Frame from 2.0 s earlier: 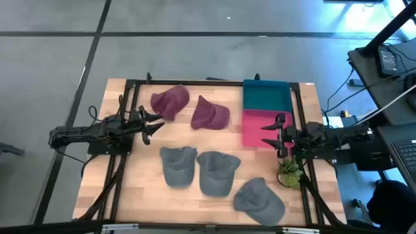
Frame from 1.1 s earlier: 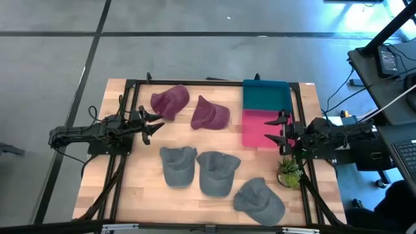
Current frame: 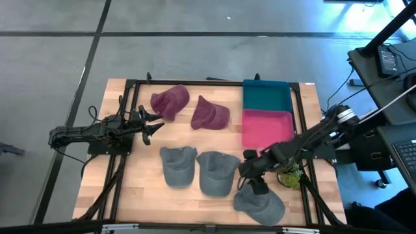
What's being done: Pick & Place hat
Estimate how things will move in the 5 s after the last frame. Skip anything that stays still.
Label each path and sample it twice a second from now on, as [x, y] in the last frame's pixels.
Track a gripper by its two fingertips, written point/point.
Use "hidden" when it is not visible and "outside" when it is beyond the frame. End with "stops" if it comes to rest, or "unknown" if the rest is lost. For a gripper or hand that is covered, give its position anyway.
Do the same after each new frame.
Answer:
gray cap: [259, 202] [259, 202] [259, 201] [252, 186] [254, 134] [276, 92] [282, 90] [278, 91] [277, 91] stops
robot's right gripper: [247, 183]/[245, 173] [251, 188]/[250, 178] [254, 186]/[254, 185] [251, 177]/[250, 177] [258, 120]/[258, 120] [291, 82]/[291, 82] [291, 83]/[291, 83] [285, 80]/[285, 80] [283, 83]/[283, 83] [283, 88]/[284, 88] [283, 93]/[286, 92]

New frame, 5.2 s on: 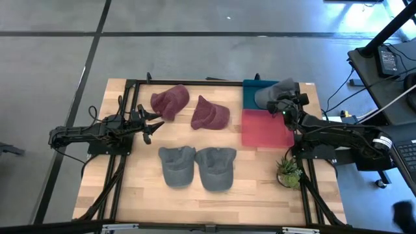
robot's left gripper: [163, 115]/[164, 122] [163, 115]/[164, 122] [162, 114]/[164, 121] [162, 115]/[164, 121] [162, 115]/[164, 121] [162, 115]/[164, 121] [163, 116]/[164, 122] [168, 115]/[170, 121] [188, 114]/[191, 121] [180, 110]/[183, 116] [165, 108]/[170, 112]
robot's right gripper: [281, 94]/[288, 92] [277, 93]/[285, 90] [247, 110]/[251, 102] [239, 124]/[241, 116] [233, 130]/[235, 121] [231, 132]/[232, 123] stops

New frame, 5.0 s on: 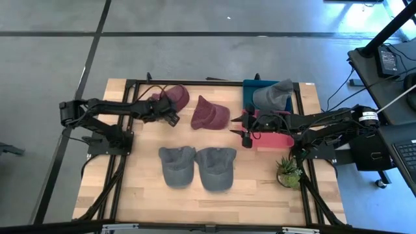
maroon cap: [170, 102] [171, 103] [179, 105] [191, 108] [210, 127] [215, 140] [216, 143] [216, 143] [216, 144] [223, 139] [233, 131]
maroon cap: [210, 114] [210, 114] [211, 115] [212, 117] [216, 122] stops
robot's left gripper: [165, 108]/[170, 112] [165, 113]/[170, 117] [168, 113]/[168, 113] [178, 107]/[178, 107] [201, 117]/[200, 117] [207, 125]/[207, 126] [207, 129]/[207, 129] [207, 129]/[207, 129] [207, 129]/[207, 129] [208, 126]/[207, 128] [206, 106]/[204, 115]
robot's right gripper: [230, 130]/[231, 121] [230, 130]/[231, 121] [230, 130]/[231, 121] [230, 126]/[231, 117] [228, 117]/[229, 107] [224, 121]/[223, 113] [221, 126]/[219, 118] [217, 135]/[216, 127] [217, 130]/[217, 129] [218, 130]/[218, 129] [221, 123]/[221, 122]

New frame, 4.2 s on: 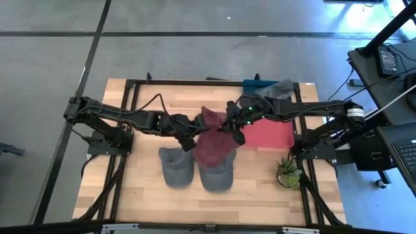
maroon cap: [216, 144] [227, 136] [237, 127] [250, 120] [274, 116] [268, 126] [267, 128] [267, 128] [272, 129] stops
robot's left gripper: [208, 129]/[207, 129] [210, 121]/[208, 125] [196, 96]/[196, 107] [190, 93]/[192, 103] [192, 96]/[194, 105] [195, 99]/[197, 108] [198, 102]/[200, 111] stops
robot's right gripper: [217, 130]/[217, 129] [218, 128]/[217, 127] [226, 120]/[227, 119] [250, 109]/[250, 108] [271, 107]/[272, 106] [271, 118]/[272, 117] [283, 122]/[284, 122] [281, 128]/[283, 127] [291, 123]/[293, 122] [289, 125]/[293, 122] [270, 116]/[280, 110]

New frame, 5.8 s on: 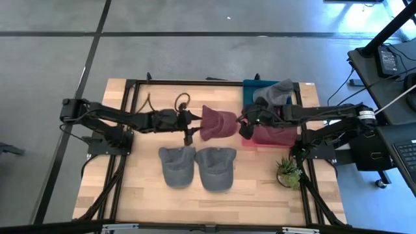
maroon cap: [218, 124] [218, 124] [218, 124] [218, 128] [219, 133] [219, 136] [219, 137] [218, 134] [226, 122] [254, 113] [261, 120]
robot's left gripper: [203, 119]/[204, 126] [210, 128]/[212, 135] [209, 129]/[211, 134] [210, 130]/[210, 131] [211, 128]/[211, 128] [213, 132]/[213, 132] [213, 132]/[213, 132] [214, 131]/[213, 132] [200, 112]/[199, 118] [194, 104]/[195, 111] [198, 109]/[199, 116]
robot's right gripper: [238, 121]/[244, 111] [239, 121]/[244, 111] [239, 121]/[245, 111] [238, 121]/[243, 111] [234, 116]/[235, 105] [227, 126]/[225, 115] [223, 130]/[221, 124] [223, 127]/[223, 126] [232, 115]/[233, 114] [258, 105]/[258, 105] [260, 112]/[261, 112]

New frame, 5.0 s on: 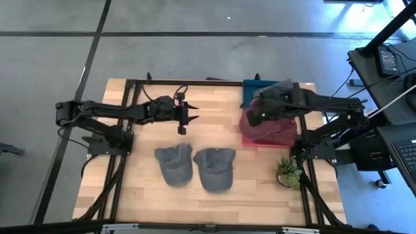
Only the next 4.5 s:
maroon cap: [261, 120] [263, 125] [263, 127] [263, 127] [264, 127] [264, 127] [266, 127] [271, 128] stops
robot's left gripper: [198, 109]/[199, 116] [203, 116]/[202, 123] [205, 121]/[204, 128] stops
robot's right gripper: [260, 112]/[261, 112] [268, 119]/[269, 119] [274, 124]/[275, 123] [275, 126]/[276, 125] [276, 125]/[277, 124] [278, 121]/[279, 120] [279, 119]/[280, 119] [280, 123]/[281, 122] [287, 130]/[288, 129] [284, 126]/[291, 123]

